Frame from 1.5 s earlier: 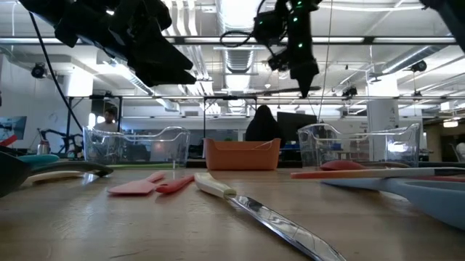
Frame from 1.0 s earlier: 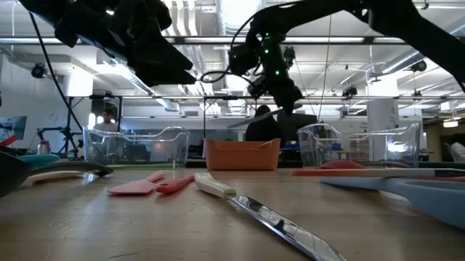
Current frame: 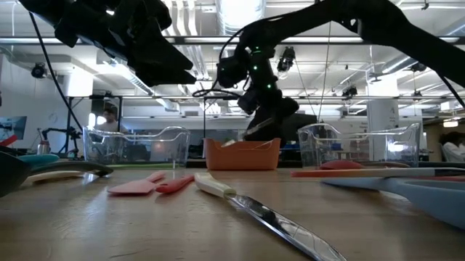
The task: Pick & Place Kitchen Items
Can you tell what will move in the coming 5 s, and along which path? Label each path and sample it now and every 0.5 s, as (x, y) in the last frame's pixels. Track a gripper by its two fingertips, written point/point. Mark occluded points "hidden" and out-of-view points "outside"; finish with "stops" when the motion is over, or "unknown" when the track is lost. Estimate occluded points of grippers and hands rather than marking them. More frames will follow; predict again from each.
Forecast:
gray knife: (248, 133) (248, 138) (248, 143) (249, 147) stops
robot's left gripper: (195, 82)/(192, 68) (195, 82)/(192, 68) (195, 82)/(192, 68) (195, 82)/(192, 68) (195, 82)/(192, 68) (195, 82)/(192, 68) (195, 82)/(192, 68) (194, 82)/(193, 67) (194, 83)/(192, 67) (192, 86)/(190, 72) (175, 91)/(170, 77)
robot's right gripper: (279, 123)/(278, 121) (273, 129)/(272, 127) (274, 132)/(272, 131) (276, 135)/(273, 134) (276, 137)/(270, 134) (275, 128)/(269, 124) (270, 108)/(268, 106) (281, 72)/(281, 71) (284, 30)/(284, 30) (308, 12)/(308, 12) (342, 25)/(342, 25)

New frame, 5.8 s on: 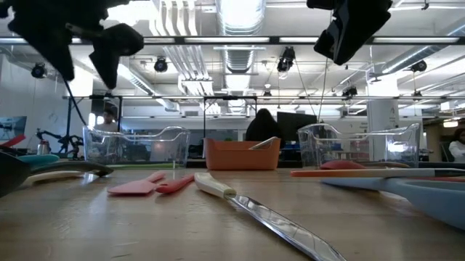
teal knife: (22, 161) (22, 161) (22, 161) (22, 161) (22, 161) (22, 161) (25, 160) (41, 158) (57, 155) (59, 131) (50, 91)
robot's left gripper: (112, 87)/(73, 79) (73, 115)/(18, 106) (42, 112)/outside (29, 120)/outside (19, 136)/outside (7, 152)/outside (3, 177)/outside (29, 178)/outside (14, 182)/(5, 182) (1, 178)/outside (13, 119)/(5, 116)
robot's right gripper: (340, 62)/(340, 62) (338, 63)/(338, 63) (327, 65)/(327, 65) stops

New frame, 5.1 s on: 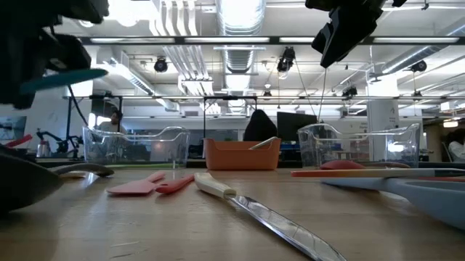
teal knife: (48, 83) (83, 55) (131, 55) (132, 82) (135, 114) (140, 136) (140, 148) (139, 158) (137, 164) stops
robot's left gripper: (22, 105)/(14, 102) (117, 48)/(116, 47) (147, 53)/(147, 53) (145, 80)/(146, 80) (146, 117)/(146, 118) (154, 136)/(154, 136) (152, 154)/(152, 154) (150, 166)/(150, 166) (141, 157)/(142, 158) (136, 128)/(138, 129) (136, 83)/(140, 82)
robot's right gripper: (325, 65)/(325, 65) (321, 63)/(321, 63) (322, 63)/(321, 63) (318, 61)/(318, 61) (314, 64)/(314, 64) (317, 68)/(317, 68) (324, 80)/(324, 80) (324, 80)/(324, 80) (324, 80)/(324, 80) (320, 77)/(320, 77) (310, 74)/(310, 74)

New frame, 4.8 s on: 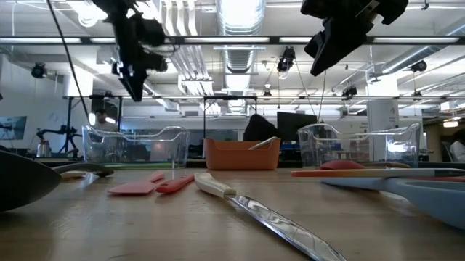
black serving spoon: (39, 178) (39, 178) (39, 178) (39, 178) (39, 178) (39, 178) (39, 178) (39, 178) (32, 184) (40, 184) (51, 184)
robot's left gripper: (135, 101)/(138, 101) (145, 57)/(148, 53) (164, 16)/(164, 9) (159, 55)/(155, 47) (101, 68)/(95, 59) (81, 112)/(84, 95) (61, 141)/(76, 110) (55, 159)/(74, 132) (60, 184)/(81, 161) (80, 187)/(99, 161) (95, 192)/(112, 163)
robot's right gripper: (314, 74)/(314, 74) (308, 73)/(308, 73) (309, 74)/(309, 74) (347, 89)/(347, 89) (341, 90)/(341, 90) (340, 90)/(340, 90) (339, 89)/(339, 89) (337, 88)/(337, 88) (333, 86)/(333, 86) stops

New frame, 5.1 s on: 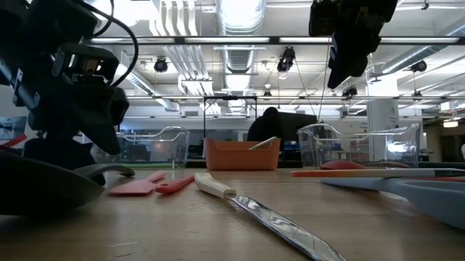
black serving spoon: (52, 183) (57, 183) (183, 178) (198, 178) (196, 178) (197, 178) (198, 178) (203, 177) (234, 176) (250, 176) (234, 125)
steel knife with cream handle: (262, 213) (262, 213) (273, 214) (274, 215) (274, 215) (274, 215) (274, 215) (277, 215) (298, 214) (318, 185) (320, 183)
robot's left gripper: (97, 192)/(114, 163) (114, 180)/(119, 169) (122, 169)/(123, 165) (111, 109)/(98, 62) (155, 106)/(129, 106) (168, 122)/(143, 128) (167, 145)/(138, 151) (169, 170)/(138, 179) (160, 180)/(141, 185) (161, 177)/(148, 180) (145, 150)/(132, 152)

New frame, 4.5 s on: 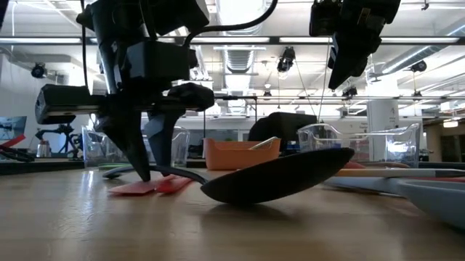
black serving spoon: (251, 176) (233, 122) (219, 84) (209, 58) (204, 46) (206, 44) (220, 47) (223, 46) (230, 50) (264, 52) (305, 54)
robot's left gripper: (160, 177)/(147, 180) (146, 146)/(133, 147) (167, 105)/(159, 105) (192, 74)/(194, 74) (202, 61)/(207, 58) (205, 50)/(209, 47) (220, 54)/(226, 52) (221, 56)/(226, 55) (222, 57)/(228, 56) (216, 65)/(233, 60) (214, 70)/(232, 65)
robot's right gripper: (332, 88)/(332, 88) (332, 88)/(332, 88) (329, 88)/(329, 89) (320, 89)/(320, 89) (260, 35)/(260, 35) (250, 16)/(252, 19) (228, 22)/(237, 32) (219, 25)/(223, 29) (221, 28)/(222, 28) (252, 33)/(252, 33) (308, 33)/(308, 33)

